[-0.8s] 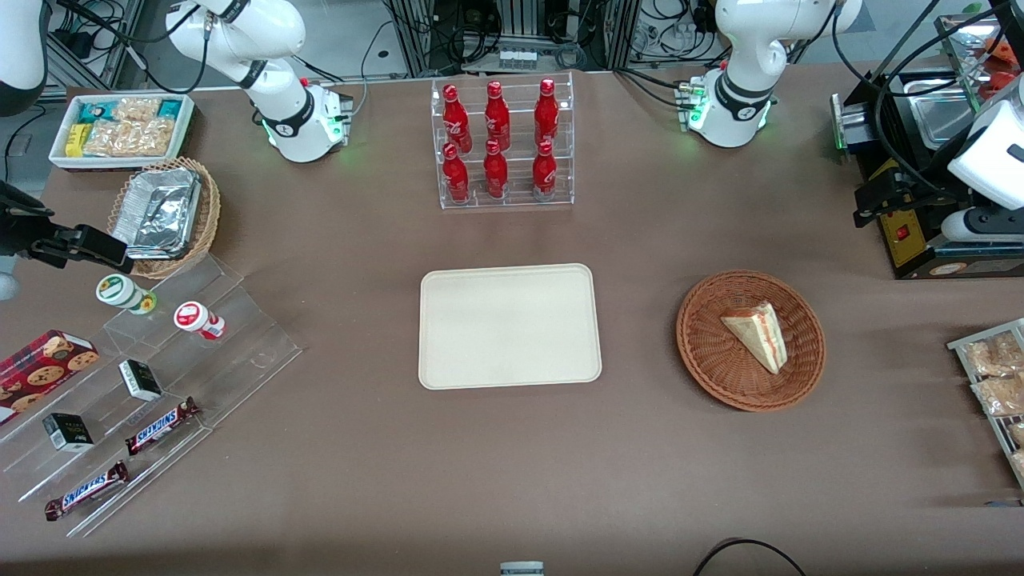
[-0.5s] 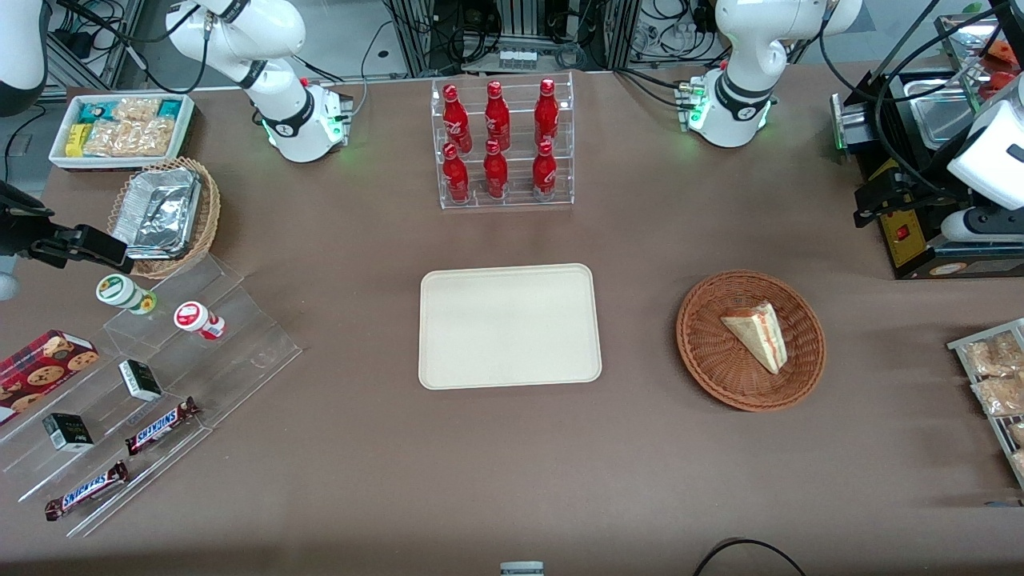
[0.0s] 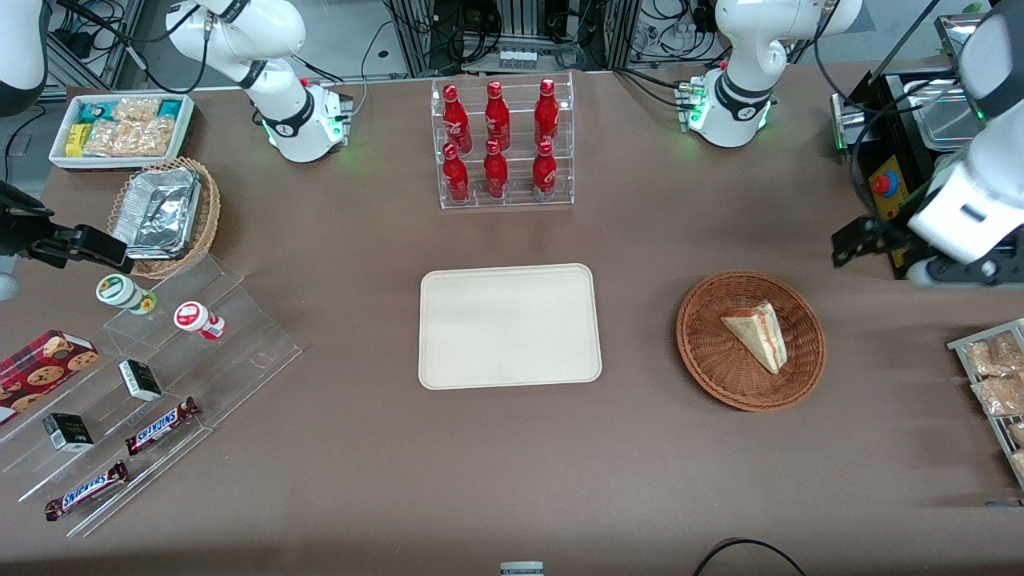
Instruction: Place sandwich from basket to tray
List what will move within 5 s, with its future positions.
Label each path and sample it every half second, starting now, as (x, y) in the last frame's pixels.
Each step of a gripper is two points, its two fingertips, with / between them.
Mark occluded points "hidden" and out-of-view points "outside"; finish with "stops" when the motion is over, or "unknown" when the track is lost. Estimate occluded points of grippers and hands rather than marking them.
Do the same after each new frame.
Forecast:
triangular sandwich: (758, 334) (758, 334) (758, 334) (758, 334) (758, 334) (760, 337) (765, 332) (753, 327) (656, 329) (560, 331) (514, 334)
gripper: (837, 261)/(901, 261) (794, 315)/(844, 302) (764, 325)/(804, 307) (753, 329)/(789, 309) (743, 332)/(778, 312) (740, 333)/(767, 318) (756, 322)/(764, 318) (753, 310)/(761, 307) (628, 303)/(636, 301) (550, 305)/(558, 304) (510, 314)/(516, 314)

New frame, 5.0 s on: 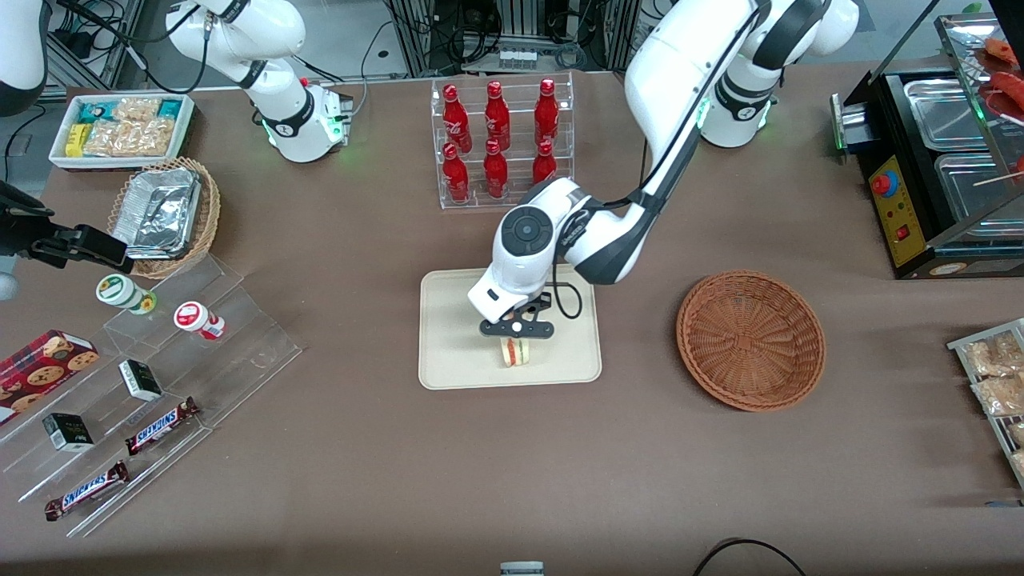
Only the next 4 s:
gripper: (509, 314)/(516, 314) (504, 317)/(510, 318) (490, 315)/(523, 318) (506, 317)/(555, 317) (635, 312)/(693, 305) (740, 279)/(802, 276) (801, 250)/(865, 251) (835, 246)/(899, 245) (842, 240)/(908, 240)

